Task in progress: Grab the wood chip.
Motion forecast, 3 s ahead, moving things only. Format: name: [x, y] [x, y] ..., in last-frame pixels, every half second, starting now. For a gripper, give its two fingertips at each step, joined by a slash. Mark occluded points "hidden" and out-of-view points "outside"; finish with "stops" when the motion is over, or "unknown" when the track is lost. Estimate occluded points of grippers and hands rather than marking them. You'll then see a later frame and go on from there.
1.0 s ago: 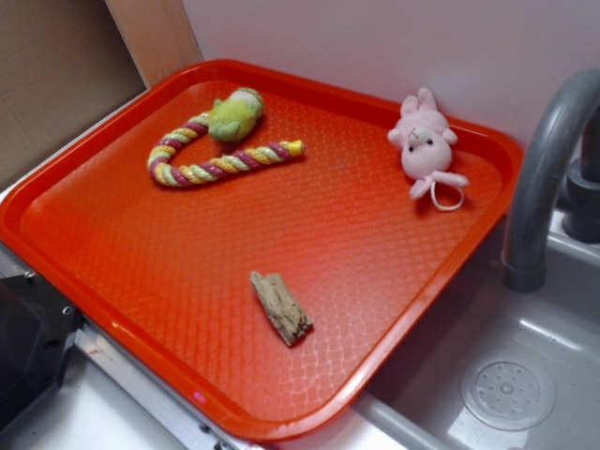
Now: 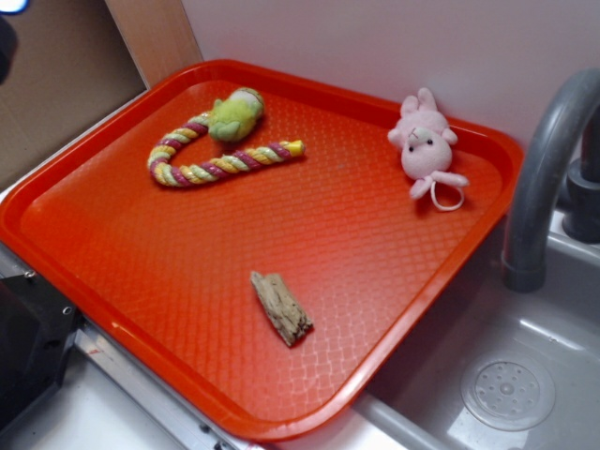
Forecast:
brown wood chip: [282, 308] [282, 308] [282, 308] [282, 308] [283, 308] [295, 306] [264, 272]
robot's right gripper: outside/[26, 46] [191, 55]/[142, 118] [262, 157]/[183, 205] [304, 246]/[223, 281] [325, 285]/[247, 319] [324, 294]/[271, 318] [293, 274]/[251, 295]

